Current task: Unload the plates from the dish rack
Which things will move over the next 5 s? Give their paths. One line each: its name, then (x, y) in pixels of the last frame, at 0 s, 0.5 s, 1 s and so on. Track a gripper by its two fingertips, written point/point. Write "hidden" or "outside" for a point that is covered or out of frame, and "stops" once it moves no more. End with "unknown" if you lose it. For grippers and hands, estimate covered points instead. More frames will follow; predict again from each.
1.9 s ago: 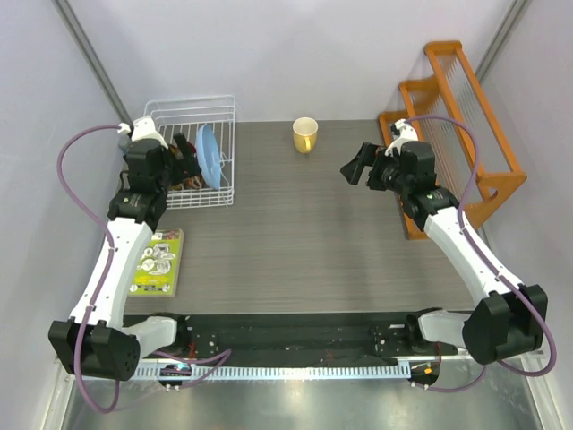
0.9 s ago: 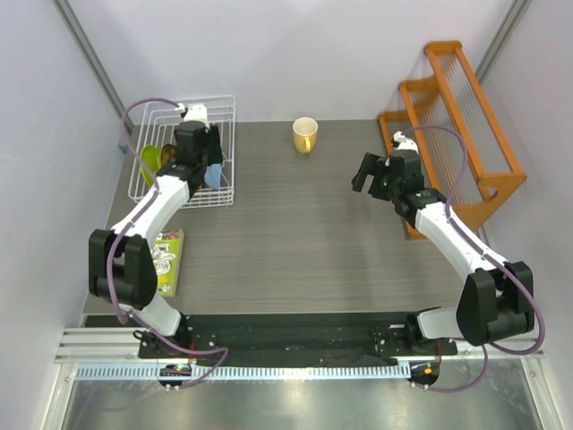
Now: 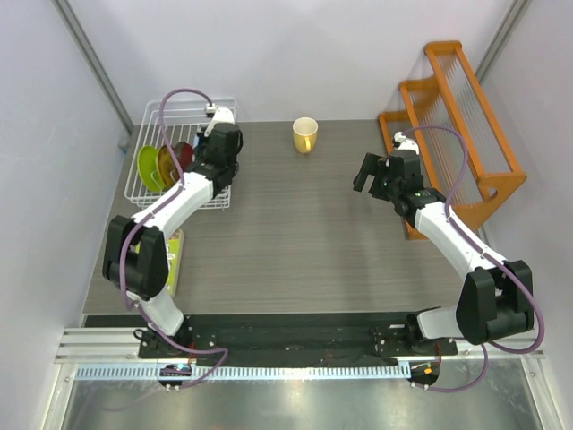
blue plate: (208, 151) (215, 136) (269, 171) (299, 185) (311, 191) (318, 209) (332, 210) stops
red floral plate: (187, 166) (187, 166) (187, 166) (187, 166) (187, 166) hidden (187, 166) (187, 166) (191, 164) hidden (195, 145)
robot's left gripper: (199, 150)/(199, 150) (200, 129)/(200, 129) (246, 160)/(246, 160) (270, 175)/(270, 175) (244, 179)/(273, 177) (193, 176)/(225, 169) (166, 177)/(196, 165) (172, 178)/(195, 168) (178, 169)/(179, 168) (177, 164)/(177, 164) (166, 148)/(166, 148)
robot's right gripper: (356, 181)/(384, 188) (356, 180)/(384, 188) (341, 181)/(365, 188) (326, 189)/(343, 193) (343, 198)/(343, 198) (349, 215)/(349, 215) (359, 213)/(366, 215) (365, 206)/(388, 212) (367, 195)/(390, 200) stops

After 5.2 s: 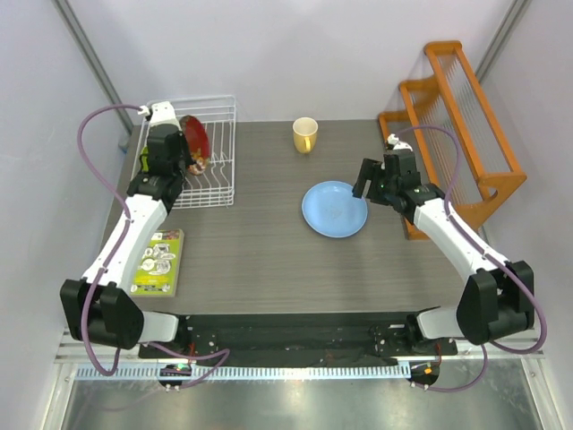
red floral plate: (195, 145) (262, 177) (291, 181) (310, 188) (339, 196) (333, 201) (330, 206) stops
robot's left gripper: (181, 149)/(181, 149) (248, 182)/(248, 181) (276, 184)/(276, 184) (260, 190)/(279, 183) (205, 177)/(235, 169) (189, 183)/(221, 175) (182, 185)/(214, 177) (150, 163)/(179, 151) (157, 167)/(179, 157) (166, 167)/(166, 167) (153, 147)/(153, 147)
robot's right gripper: (354, 190)/(379, 196) (318, 188)/(337, 193) (309, 191)/(317, 194) (331, 194)/(331, 195) (360, 204)/(361, 204) (346, 212)/(347, 213) (348, 204)/(362, 211) (359, 199)/(375, 205) stops

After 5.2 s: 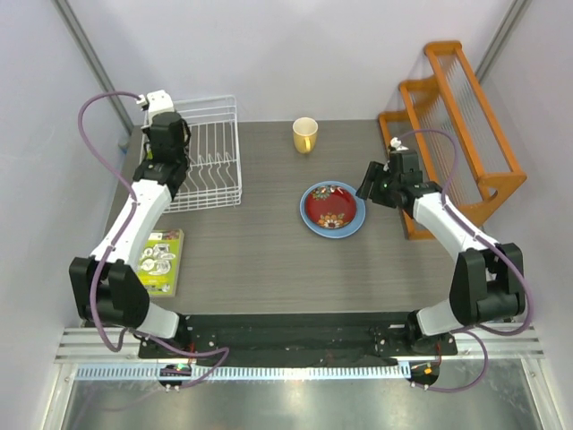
yellow patterned plate: hidden (251, 165) (287, 183) (297, 189) (324, 194) (333, 201) (329, 206) stops
robot's left gripper: (165, 139)/(165, 139) (246, 180)/(247, 180) (270, 186)/(270, 186) (260, 195)/(277, 185) (210, 186)/(238, 177) (165, 189)/(196, 175) (159, 192)/(191, 177) (141, 184)/(169, 168) (136, 174)/(160, 160) (147, 170)/(153, 166) (149, 169)/(150, 168)
robot's right gripper: (357, 194)/(374, 199) (318, 190)/(333, 193) (304, 191)/(316, 195) (315, 194)/(316, 194) (358, 195)/(359, 195) (350, 210)/(351, 211) (342, 209)/(350, 214) (357, 194)/(372, 199) (357, 195)/(372, 199) (354, 198)/(368, 203) (354, 198)/(368, 202)

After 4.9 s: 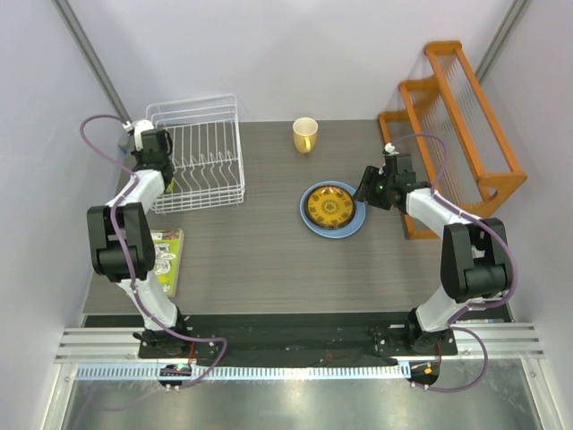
lime green plate: (163, 171) hidden (190, 145) (243, 173) (279, 189) (284, 193) (290, 198) (301, 194) (322, 192) (334, 202) (332, 204)
robot's left gripper: (149, 168)/(150, 168) (134, 148)/(135, 148) (175, 149)/(175, 149) (255, 186)/(255, 186) (262, 191)/(263, 191) (264, 194)/(265, 194) (275, 201)/(275, 201) (269, 201)/(282, 194) (237, 199)/(261, 191) (191, 199)/(221, 189) (179, 204)/(210, 193)
robot's right gripper: (354, 198)/(368, 202) (354, 194)/(369, 199) (349, 184)/(363, 189) (323, 189)/(336, 193) (309, 190)/(322, 195) (309, 190)/(321, 194) (312, 196)/(313, 196) (317, 194)/(317, 194) (356, 193)/(357, 194) (355, 207)/(355, 207) (344, 201)/(356, 206)

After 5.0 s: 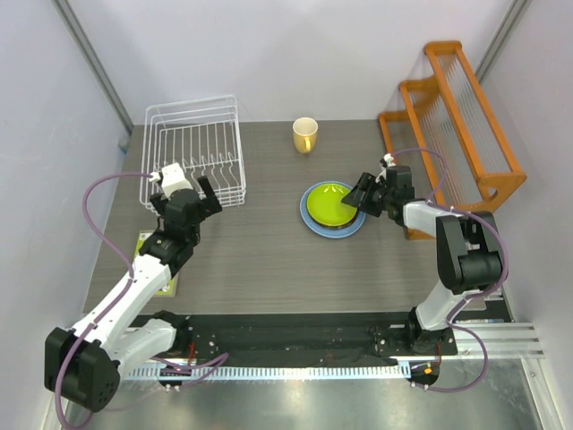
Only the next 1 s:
robot's right gripper: (344, 200)/(357, 206) (356, 191)/(375, 195) (380, 209)/(408, 215)

